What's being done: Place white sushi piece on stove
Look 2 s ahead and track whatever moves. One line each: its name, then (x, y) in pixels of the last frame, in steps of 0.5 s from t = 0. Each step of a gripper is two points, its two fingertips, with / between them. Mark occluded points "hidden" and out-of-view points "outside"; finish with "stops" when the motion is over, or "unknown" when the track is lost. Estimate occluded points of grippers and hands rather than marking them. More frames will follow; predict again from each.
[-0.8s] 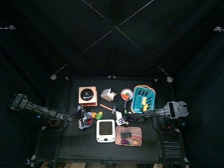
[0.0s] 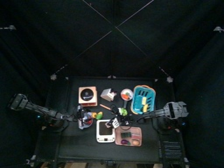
white sushi piece: (108, 125) (104, 127) (101, 128) stops
robot's right gripper: (107, 126)/(109, 123) (102, 128)/(104, 126) (100, 129)/(104, 125) (101, 128)/(105, 124) (101, 128)/(105, 123)

